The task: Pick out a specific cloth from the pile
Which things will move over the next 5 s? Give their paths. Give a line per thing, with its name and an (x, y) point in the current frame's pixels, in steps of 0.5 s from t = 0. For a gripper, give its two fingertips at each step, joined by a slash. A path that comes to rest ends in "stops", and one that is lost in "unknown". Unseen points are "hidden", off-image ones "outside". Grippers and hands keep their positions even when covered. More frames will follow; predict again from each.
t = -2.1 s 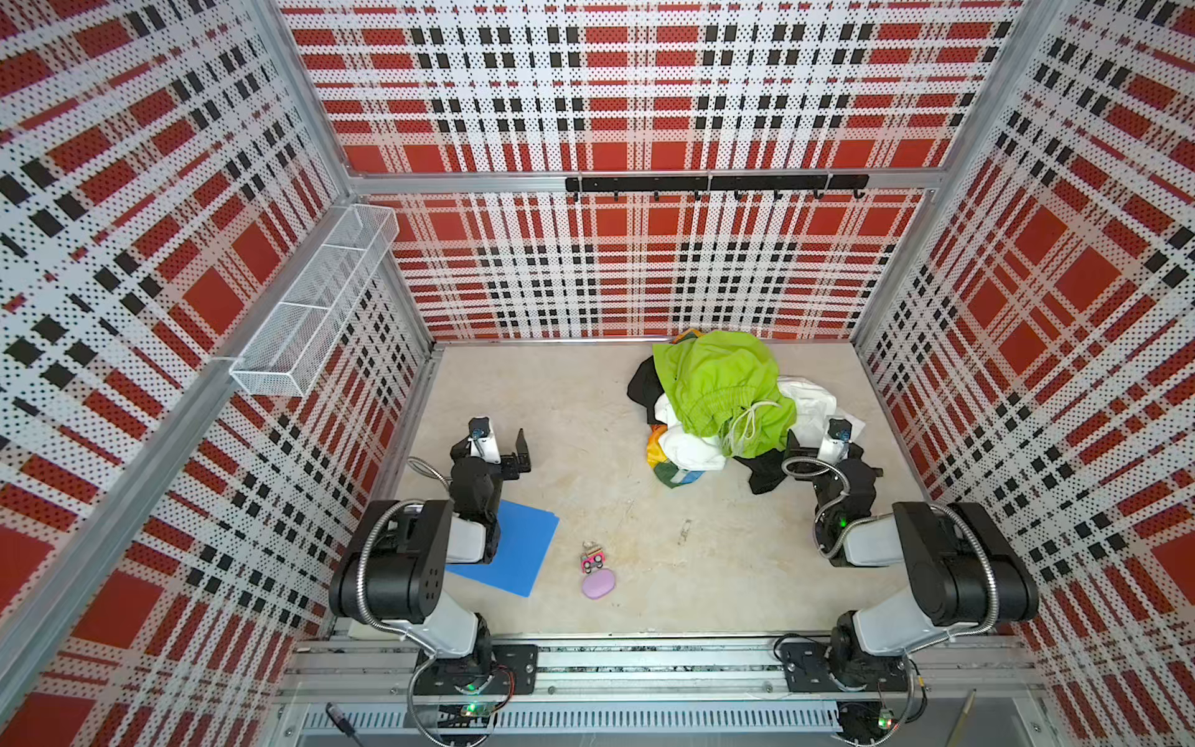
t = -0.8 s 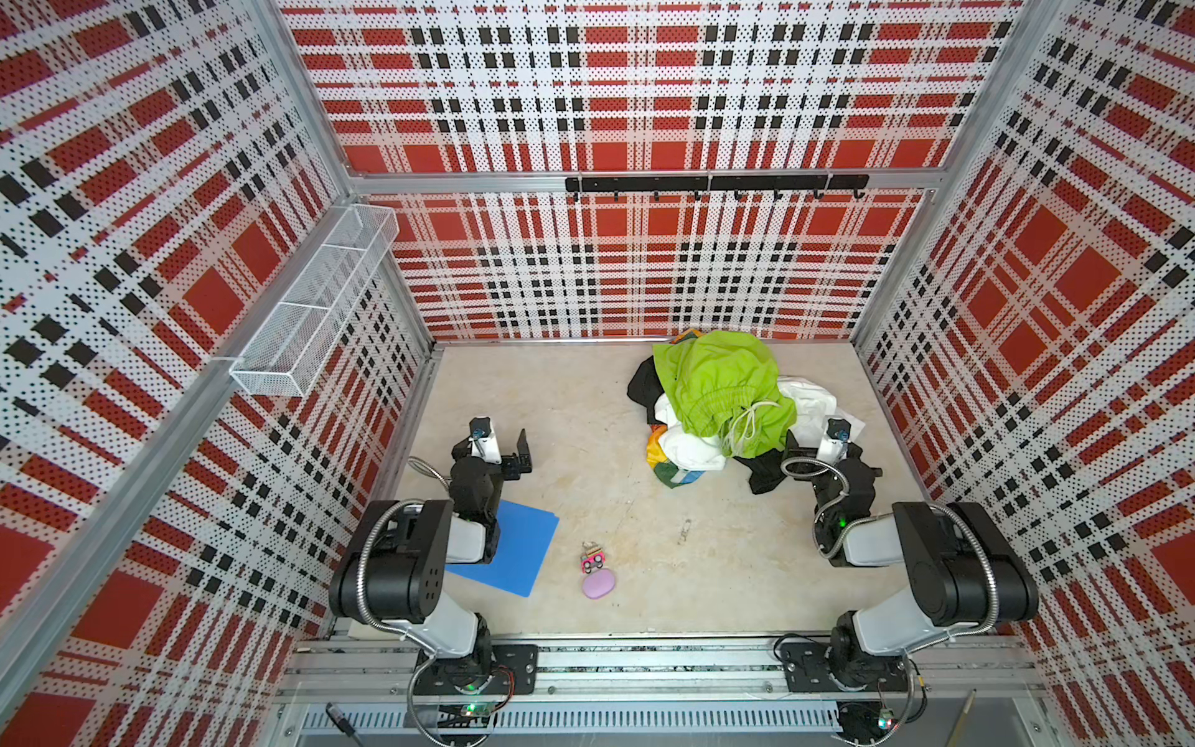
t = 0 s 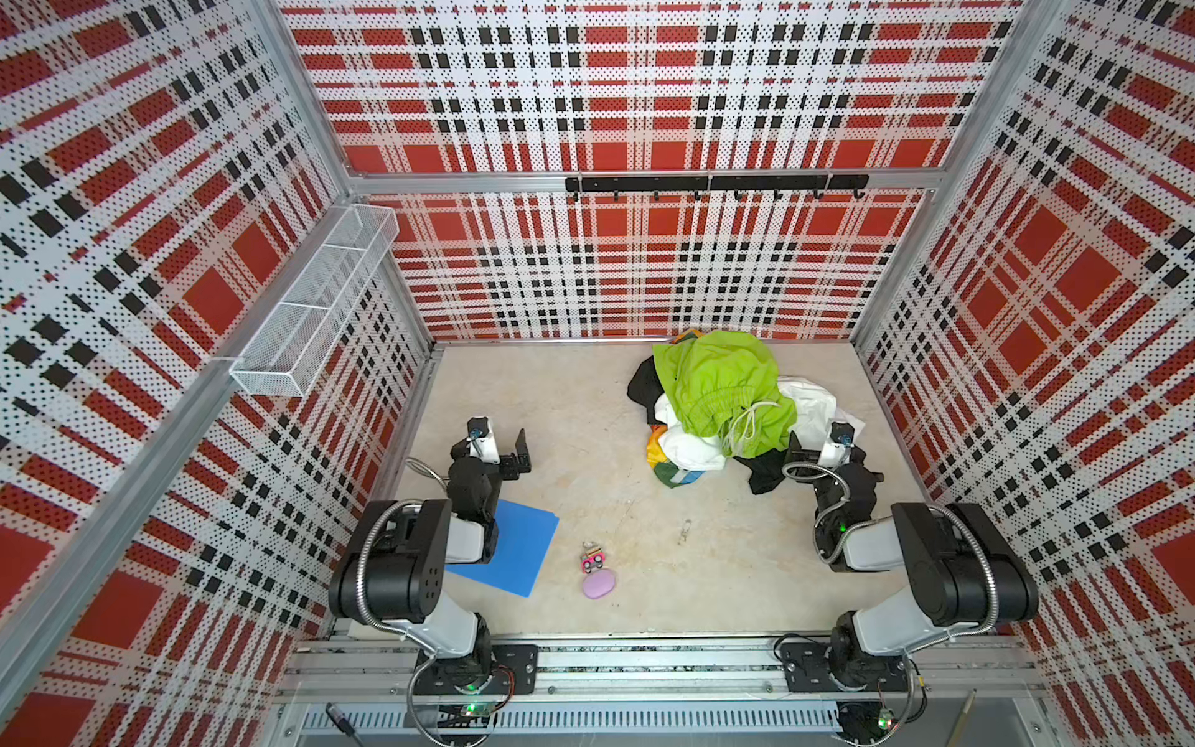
left gripper: (474, 430)/(521, 428) (481, 399)/(530, 396) (508, 370)/(555, 371) (557, 346)/(598, 358) (564, 353)/(603, 367) (566, 357)/(605, 372) (566, 359)/(605, 372) (556, 355)/(596, 366) (545, 352)/(585, 360) stops
right gripper: (792, 431)/(836, 431) (806, 407)/(852, 408) (804, 387)/(847, 387) (778, 381)/(813, 375) (763, 425)/(779, 403) (747, 431)/(756, 405) (708, 437)/(715, 409) (710, 435)/(715, 407) (692, 432)/(693, 403) (673, 430)/(671, 403) (673, 429)/(670, 404)

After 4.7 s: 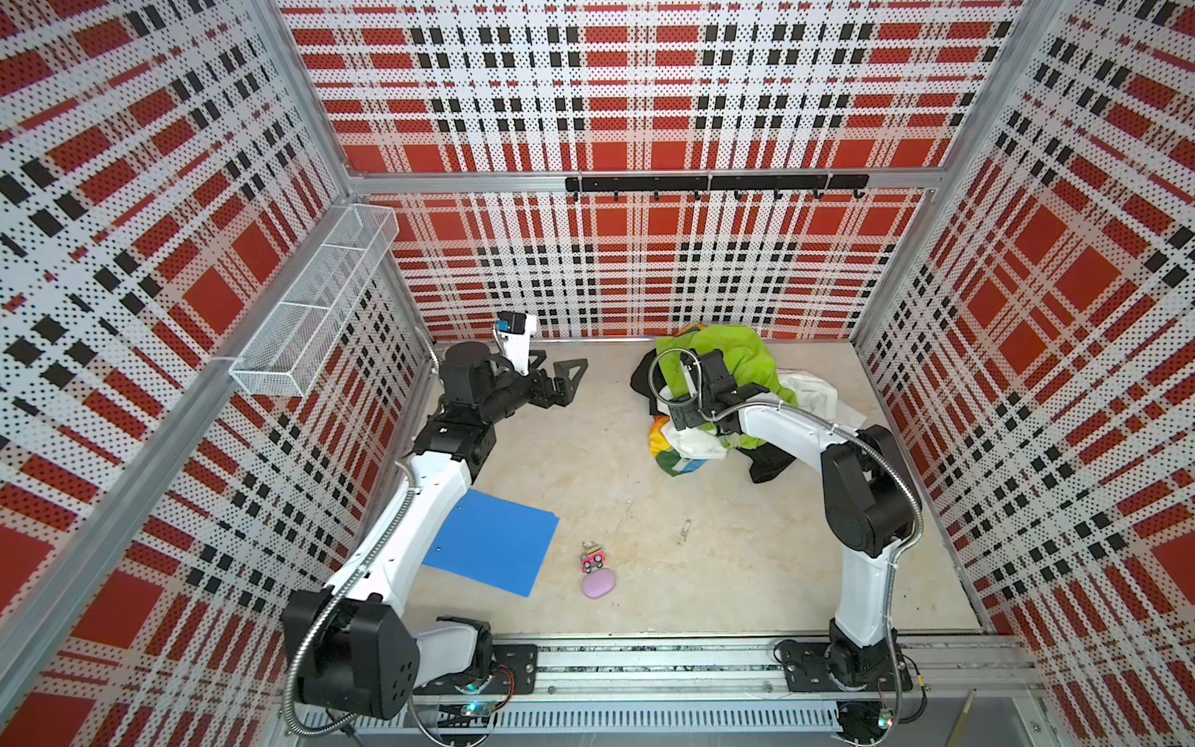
lime green cloth: (724, 381) (724, 375) (727, 373) (729, 371) (732, 371) (736, 372) (740, 369) (749, 361) (750, 359) (774, 342) (789, 357)
white cloth: (760, 415) (762, 415) (766, 413) (769, 410) (767, 405) (766, 403) (767, 404) (774, 405) (776, 404) (768, 385) (770, 387)
right gripper: (672, 426)/(670, 400) (674, 431)/(670, 407) (671, 432)/(671, 410) (671, 429)/(674, 413) (725, 383)/(728, 375) (746, 382)/(749, 366) (725, 407)/(727, 382) (677, 424)/(678, 398) (685, 422)/(685, 409) (725, 383)/(726, 374) (744, 390)/(746, 376)

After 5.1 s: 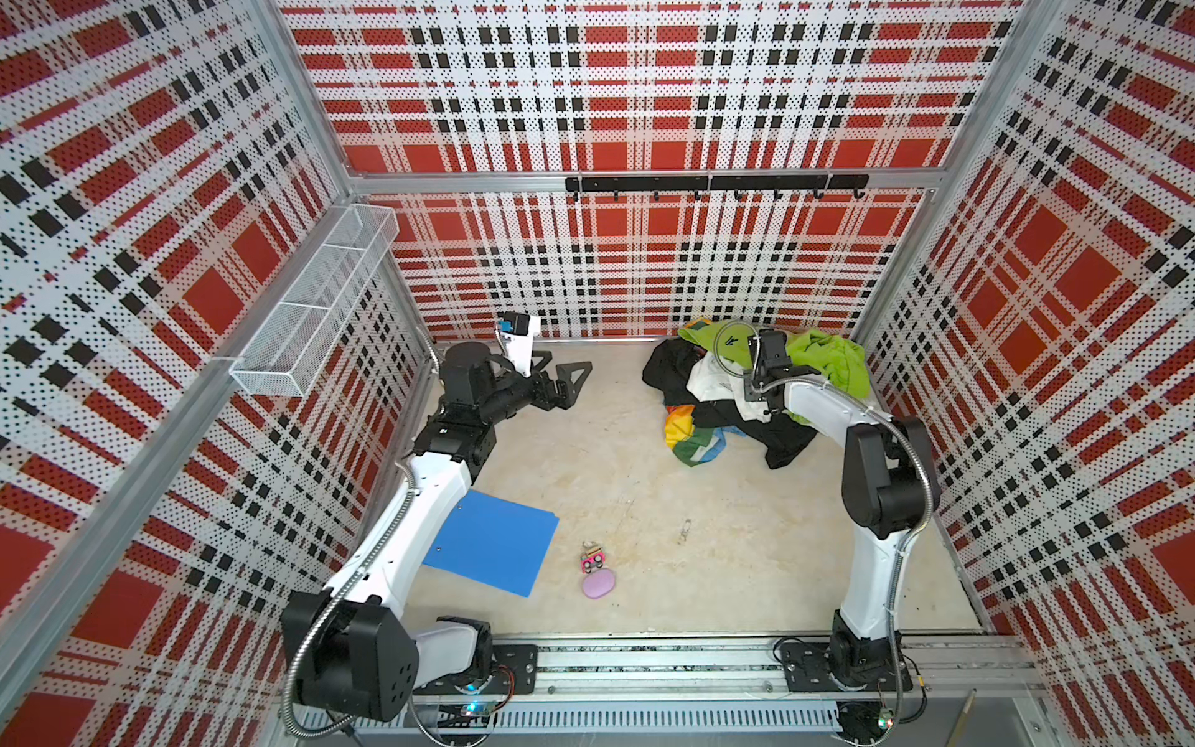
white cloth: (771, 388) (771, 390) (774, 392) (775, 394) (775, 394) (775, 394) (775, 396) (780, 401) (779, 407) (776, 410) (771, 414)
left gripper: (553, 353)/(594, 364) (553, 353)/(594, 364) (560, 361)/(600, 373) (556, 391)/(596, 405) stops
right gripper: (747, 394)/(749, 379) (744, 410)/(747, 387) (717, 427)/(721, 398) (685, 436)/(688, 408) (662, 440)/(666, 412) (665, 444)/(667, 420) (670, 441)/(670, 432) (670, 425)/(670, 418) (672, 414)/(672, 407) (676, 402)/(676, 395) (681, 378)/(682, 371)

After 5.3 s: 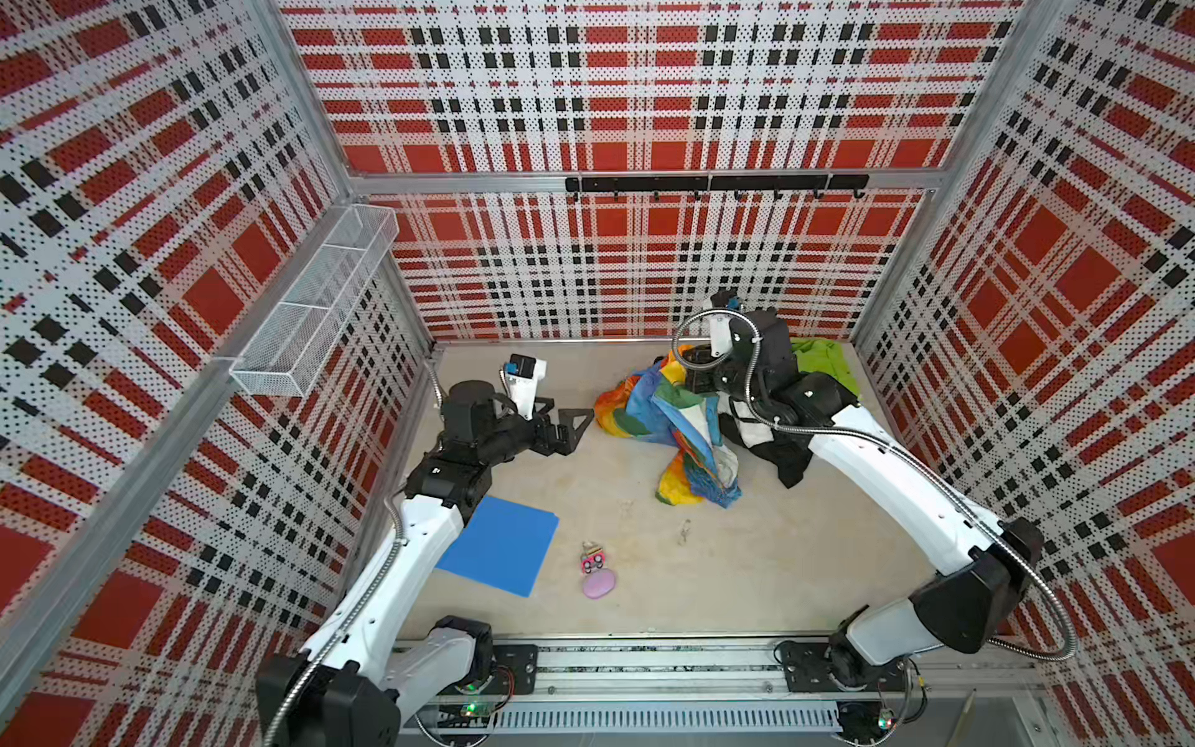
rainbow striped cloth: (678, 422) (687, 423) (723, 410) (733, 393) (681, 392) (670, 411) (718, 432) (686, 450) (637, 414) (605, 395) (596, 415)
left gripper: (555, 398)/(596, 411) (556, 398)/(597, 409) (554, 394)/(592, 404) (553, 392)/(588, 402) (545, 390)/(581, 399) (538, 388)/(574, 395) (541, 389)/(577, 396) (545, 392)/(581, 398) (521, 388)/(555, 390) (518, 380)/(551, 384) (551, 367)/(582, 381)
right gripper: (683, 360)/(685, 353) (708, 325)/(711, 318) (753, 285)/(758, 280) (747, 240)/(753, 235) (699, 233)/(705, 228) (697, 254)/(702, 247) (722, 279)/(727, 272) (690, 317)/(696, 311) (620, 276)/(626, 270) (566, 256)/(572, 250) (551, 288)/(557, 282)

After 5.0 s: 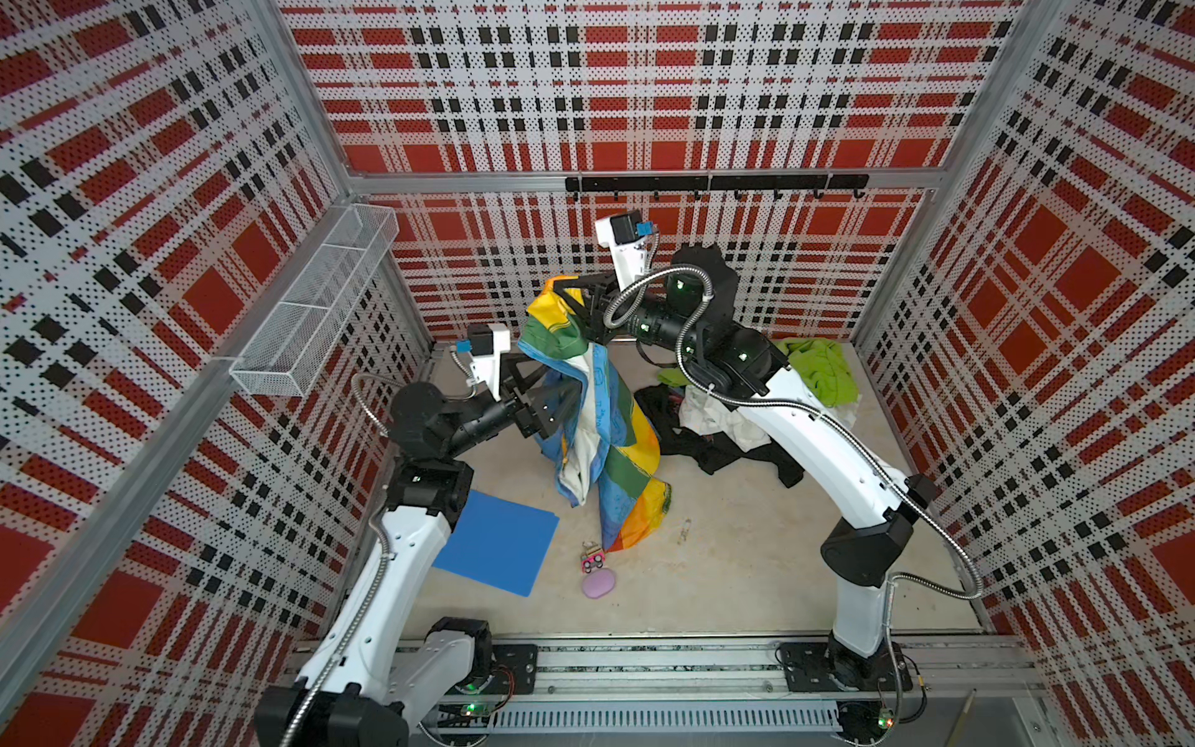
rainbow striped cloth: (596, 415) (592, 414) (571, 392) (540, 340) (492, 315) (501, 328) (523, 343) (513, 352) (514, 383) (515, 411) (513, 415)
left gripper: (549, 368)/(581, 383) (556, 348)/(578, 355) (527, 323)/(535, 327) (502, 267)/(510, 271) (465, 248)/(473, 252) (479, 247)/(486, 253) (491, 256)/(497, 264) (493, 283)/(499, 291) (523, 340)/(528, 348) (546, 404)/(550, 411) (555, 405)/(556, 425)
right gripper: (551, 286)/(556, 280) (568, 312)/(581, 304) (601, 336)/(631, 324) (668, 390)/(708, 368) (696, 404)/(743, 386) (694, 419)/(741, 402) (691, 432)/(738, 415) (690, 435)/(737, 419) stops

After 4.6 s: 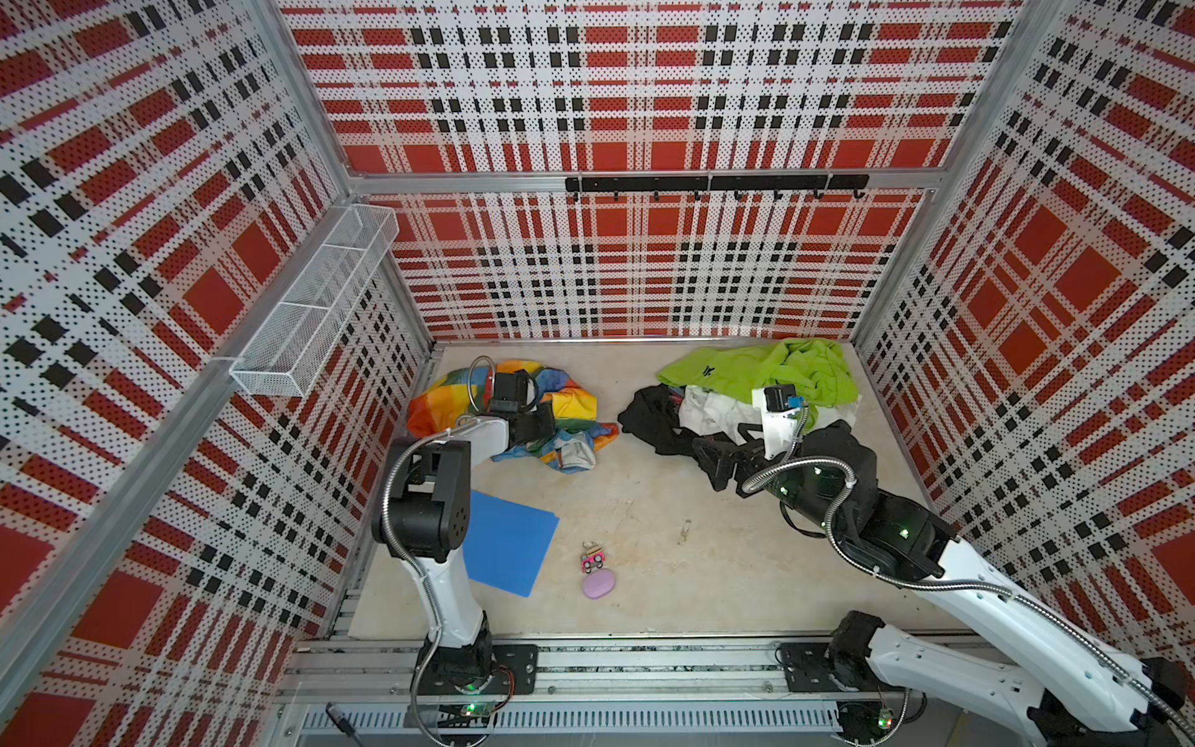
rainbow striped cloth: (512, 413) (513, 416) (515, 416) (509, 415) (511, 402) (505, 392) (498, 395) stops
left gripper: (551, 416)/(555, 424) (556, 402)/(556, 426) (594, 416)/(586, 441) (596, 424)/(588, 438) (580, 385)/(576, 392) (528, 359)/(527, 368) (508, 370)/(508, 379) (527, 376)/(527, 393) (542, 361)/(542, 389) (548, 391)/(552, 425) (508, 440)/(538, 451)
right gripper: (691, 441)/(739, 424) (696, 443)/(743, 428) (695, 438)/(742, 422) (697, 437)/(744, 421) (700, 438)/(748, 423) (700, 439)/(749, 424) (699, 439)/(746, 425) (697, 441)/(744, 428) (709, 443)/(755, 430) (739, 443)/(786, 432) (772, 451)/(817, 443)

